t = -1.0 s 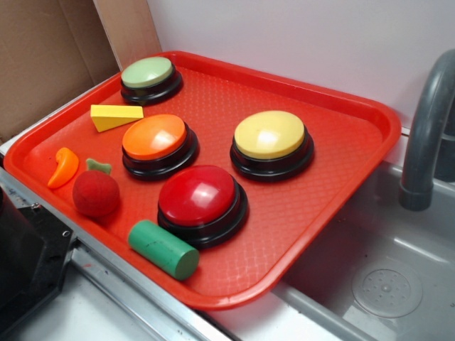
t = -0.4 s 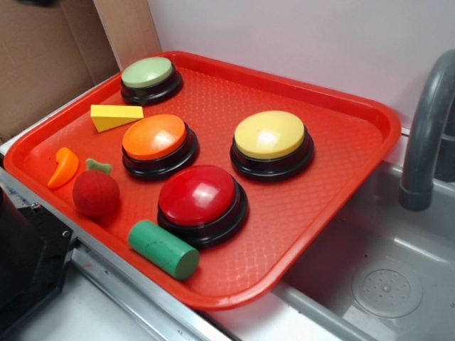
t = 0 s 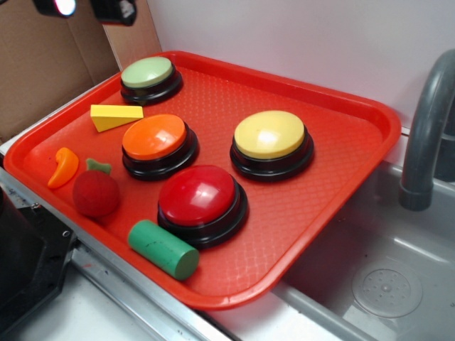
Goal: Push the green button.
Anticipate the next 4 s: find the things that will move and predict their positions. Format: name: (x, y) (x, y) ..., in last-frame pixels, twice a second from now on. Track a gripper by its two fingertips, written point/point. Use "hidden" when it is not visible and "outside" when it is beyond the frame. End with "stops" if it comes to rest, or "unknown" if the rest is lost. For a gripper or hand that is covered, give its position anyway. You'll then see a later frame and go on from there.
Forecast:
robot's right gripper: (75, 19)/(124, 25) (80, 33)/(128, 38) (102, 37)/(151, 43) (114, 60)/(158, 62) (124, 74)/(166, 74) (114, 72)/(157, 73) (90, 50)/(136, 51) (88, 43)/(134, 44) (87, 41)/(133, 42)

